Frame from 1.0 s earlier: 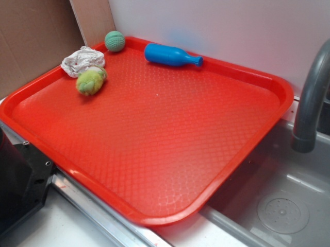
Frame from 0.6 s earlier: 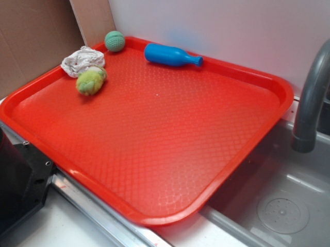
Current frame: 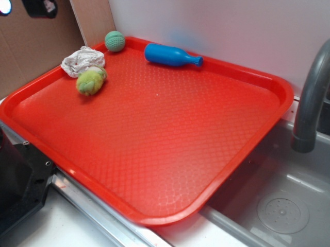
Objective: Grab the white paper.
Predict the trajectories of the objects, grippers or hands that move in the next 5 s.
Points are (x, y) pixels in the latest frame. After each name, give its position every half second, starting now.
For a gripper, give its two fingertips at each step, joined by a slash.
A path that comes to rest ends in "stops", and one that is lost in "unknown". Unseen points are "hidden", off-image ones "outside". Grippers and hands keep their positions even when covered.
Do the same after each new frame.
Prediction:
crumpled white paper: (83, 62) (83, 62) (83, 62) (83, 62) (83, 62) (83, 62) (86, 60) (92, 56) (89, 44) (83, 30) (79, 22)
green plush toy: (91, 81) (91, 81) (91, 81) (91, 81) (91, 81) (91, 81) (91, 81) (91, 81) (90, 84) (89, 88) (89, 91)
robot's right gripper: (9, 14)/(47, 16) (32, 54)/(70, 51) (45, 66)/(80, 61) (43, 66)/(79, 60) (52, 67)/(85, 59) (64, 67)/(97, 58) (73, 75)/(101, 68) (84, 74)/(100, 70) (89, 74)/(97, 73) (81, 68)/(91, 67) (74, 7)/(85, 8)

